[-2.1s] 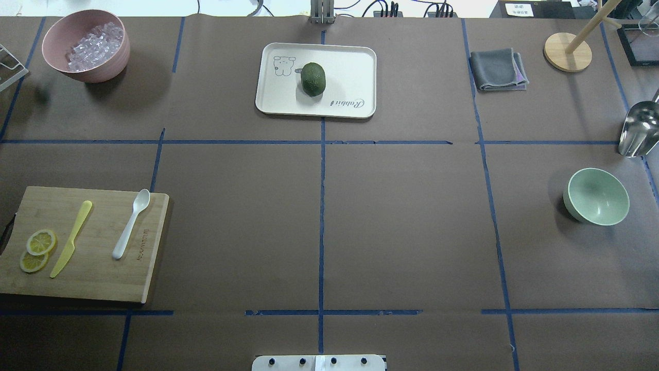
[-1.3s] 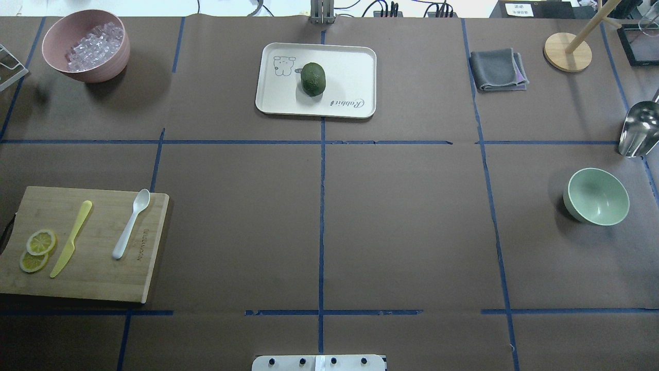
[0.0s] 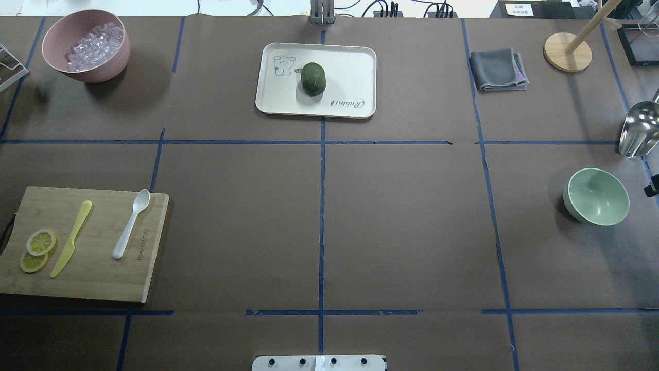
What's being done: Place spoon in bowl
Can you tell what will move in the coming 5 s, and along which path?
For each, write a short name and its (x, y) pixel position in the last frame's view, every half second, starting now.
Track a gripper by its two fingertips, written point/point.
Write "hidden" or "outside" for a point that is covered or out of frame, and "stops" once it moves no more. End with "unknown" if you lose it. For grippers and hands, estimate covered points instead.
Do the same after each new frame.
light green bowl: (596, 197) (596, 197) (592, 194) (567, 183) (486, 165) (432, 173) (379, 181) (325, 188) stops
robot's left gripper: outside outside outside outside outside outside outside outside outside (32, 175)/(66, 185) (107, 192)/(139, 207)
robot's right gripper: (649, 193)/outside (619, 199)/(655, 197) (608, 196)/(637, 196) (601, 184)/(602, 184) (502, 172)/(504, 172) (395, 190)/(397, 190) (358, 194)/(360, 194) (350, 192)/(354, 193) (357, 175)/(387, 184) (449, 139)/(487, 152) (523, 139)/(561, 148)

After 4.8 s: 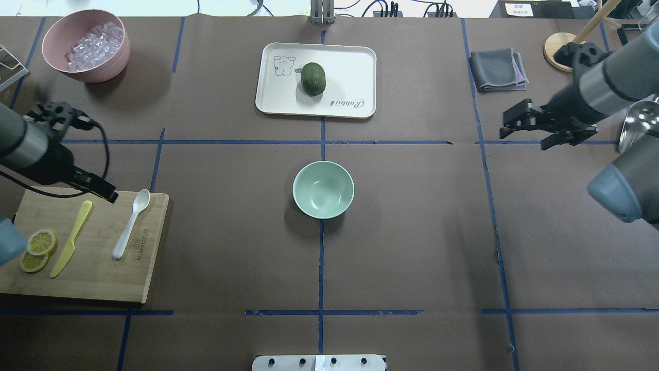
white plastic spoon: (132, 222) (132, 222) (132, 222) (132, 222) (130, 223) (170, 215) (222, 203) (290, 200) (314, 200) stops
robot's left gripper: (82, 186)/(116, 198) (117, 199)/(146, 214) (121, 205)/(144, 216) (124, 209)/(141, 217) (128, 217)/(140, 223) (140, 218)/(145, 220) (212, 199)/(218, 200) (290, 196)/(296, 198) (314, 193)/(320, 194) (313, 194)/(324, 196) (275, 167)/(309, 171)
robot's right gripper: (501, 136)/(539, 146) (530, 142)/(569, 150) (531, 143)/(569, 149) (530, 143)/(568, 150) (524, 146)/(562, 153) (521, 148)/(559, 154) (522, 148)/(560, 154) (523, 147)/(562, 154) (523, 147)/(561, 154) (523, 148)/(562, 154) (543, 142)/(582, 150)

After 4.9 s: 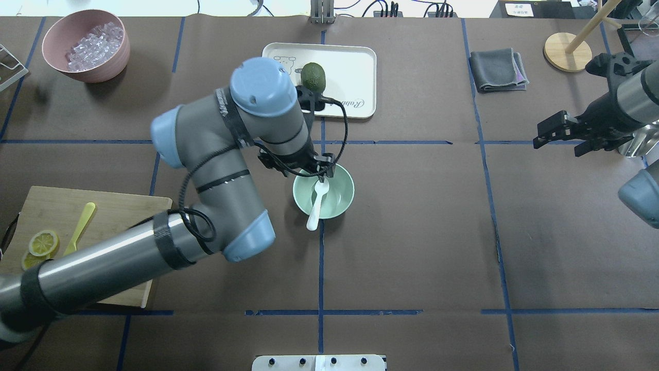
robot's left gripper: (287, 173)/(316, 178) (160, 140)/(194, 147) outside/(15, 114) outside outside outside outside outside outside outside outside
robot's right gripper: (537, 144)/(576, 152) (600, 135)/(641, 137) outside outside outside outside outside outside outside stops

